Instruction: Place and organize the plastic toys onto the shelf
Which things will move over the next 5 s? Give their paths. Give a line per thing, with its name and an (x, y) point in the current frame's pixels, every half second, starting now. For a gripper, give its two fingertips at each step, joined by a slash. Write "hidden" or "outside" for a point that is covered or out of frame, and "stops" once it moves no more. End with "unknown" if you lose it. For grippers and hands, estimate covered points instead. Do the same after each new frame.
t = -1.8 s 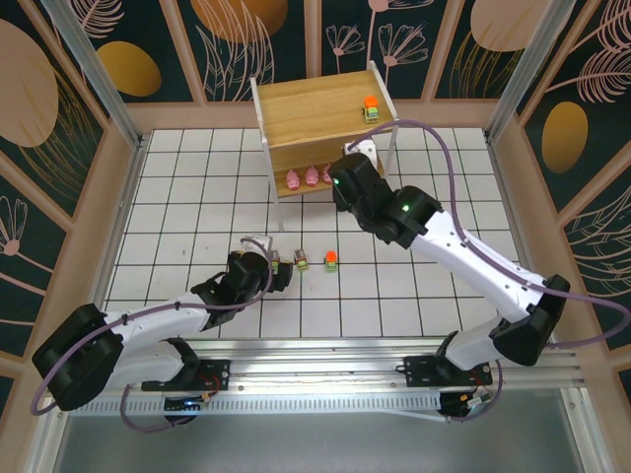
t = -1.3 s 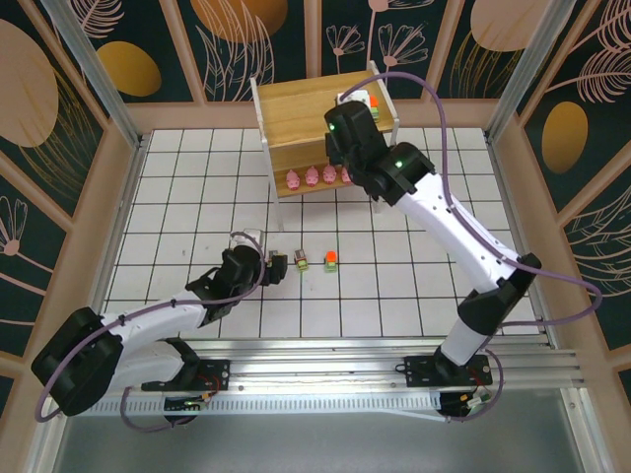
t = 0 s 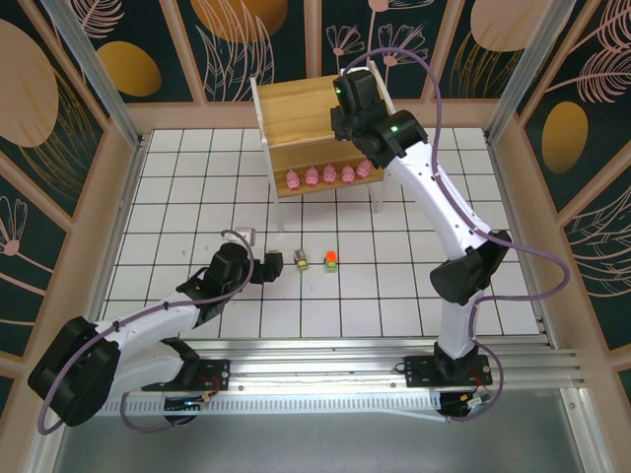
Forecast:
robot's left gripper: (244, 252)/(276, 254) (244, 252)/(276, 254) (244, 252)/(276, 254) (244, 252)/(276, 254) (243, 251)/(275, 254) (241, 251)/(274, 253) (240, 251)/(273, 252) (245, 254)/(277, 257) (248, 254)/(280, 258) (257, 254)/(289, 263) (259, 253)/(291, 263)
robot's right gripper: (347, 115)/(356, 114) (345, 119)/(356, 117) (343, 119)/(359, 117) (344, 117)/(363, 114) (343, 123)/(363, 120) (335, 176)/(356, 172) (336, 224)/(354, 221) (329, 244)/(346, 243) (325, 257)/(341, 255) (325, 261)/(341, 259) (324, 264)/(340, 262)

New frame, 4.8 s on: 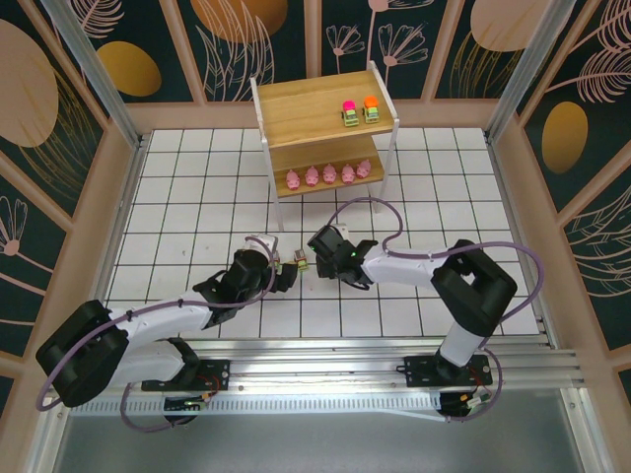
robot's left gripper: (258, 254)/(291, 263) (259, 253)/(291, 263) (259, 253)/(292, 263) (259, 254)/(292, 264) (268, 257)/(300, 270) (272, 256)/(304, 271) (266, 252)/(299, 265) (262, 248)/(296, 259) (253, 247)/(287, 255) stops
robot's right gripper: (325, 263)/(341, 262) (324, 265)/(339, 263) (326, 267)/(338, 265) (328, 266)/(337, 265) (334, 257)/(343, 256) (334, 231)/(343, 230) (331, 202)/(340, 201) (328, 167)/(338, 166) (319, 138)/(329, 136) (322, 117)/(332, 116) (324, 119)/(335, 117)

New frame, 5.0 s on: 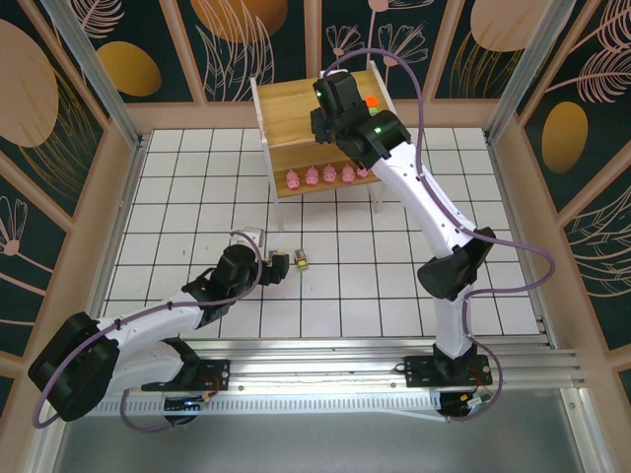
robot's left gripper: (249, 249)/(282, 255) (249, 249)/(282, 254) (249, 249)/(282, 254) (249, 249)/(282, 254) (246, 250)/(279, 254) (242, 249)/(276, 251) (242, 254)/(271, 254) (250, 251)/(276, 250) (260, 252)/(287, 251) (260, 254)/(285, 253) (261, 260)/(281, 259)
robot's right gripper: (324, 119)/(335, 117) (322, 121)/(334, 119) (320, 121)/(336, 119) (320, 121)/(337, 118) (322, 115)/(342, 112) (321, 151)/(340, 146) (351, 222)/(366, 219) (370, 253)/(383, 253) (374, 256)/(386, 256) stops

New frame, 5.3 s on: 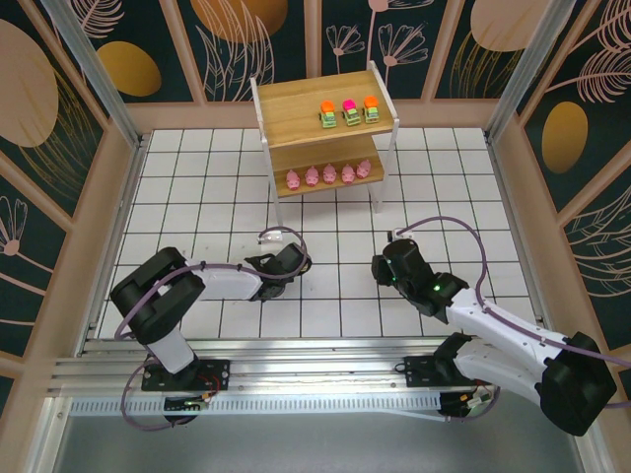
robot's left gripper: (263, 261)/(281, 260) (271, 259)/(284, 258) (273, 259)/(283, 258) (279, 241)/(289, 240) (296, 209)/(307, 208) (301, 172)/(313, 171) (311, 139)/(326, 139) (294, 118)/(308, 117) (295, 115)/(309, 114) (293, 102)/(307, 101) (297, 97)/(311, 96)

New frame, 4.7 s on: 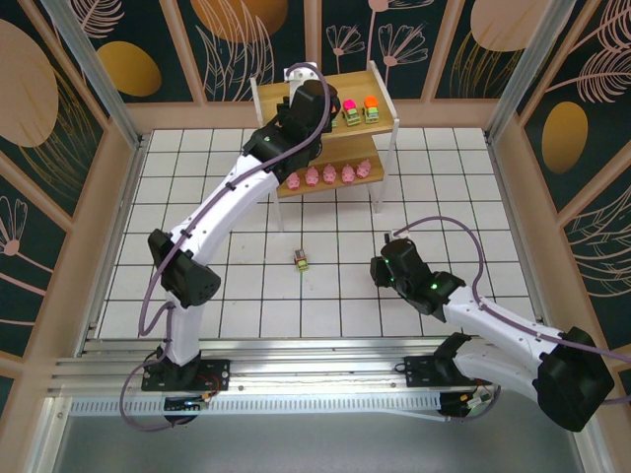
robot's left gripper: (296, 99)/(310, 98) (296, 99)/(309, 98) (291, 108)/(305, 105) (293, 111)/(310, 109) (292, 114)/(313, 111) (290, 104)/(313, 101) (255, 123)/(281, 120) (229, 178)/(256, 174) (223, 210)/(247, 206) (226, 220)/(250, 216) (230, 219)/(253, 215)
robot's right gripper: (376, 263)/(384, 263) (376, 263)/(384, 263) (376, 263)/(384, 263) (376, 263)/(384, 263) (376, 263)/(384, 263) (374, 263)/(384, 263) (355, 248)/(368, 247) (332, 185)/(350, 183) (294, 131)/(317, 128) (291, 114)/(316, 111) (297, 113)/(319, 110)

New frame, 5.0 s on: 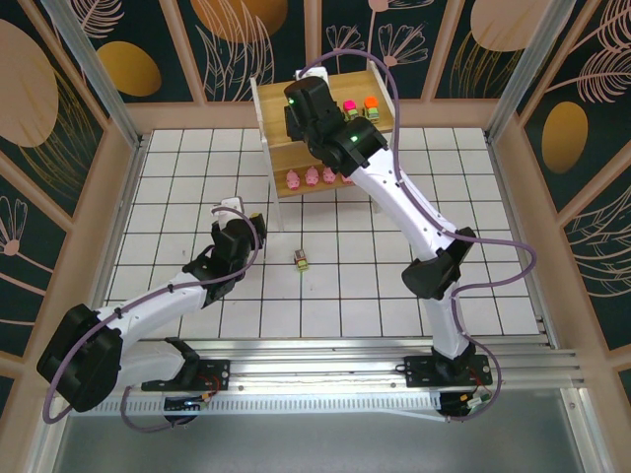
robot's right gripper: (297, 113)/(319, 111) (296, 110)/(316, 108) (298, 112)/(308, 111) (298, 111)/(307, 110) (309, 100)/(318, 100) (309, 111)/(318, 111) (311, 131)/(320, 129) (313, 142)/(323, 140) (312, 146)/(321, 144) (316, 136)/(326, 134) (310, 147)/(319, 144)

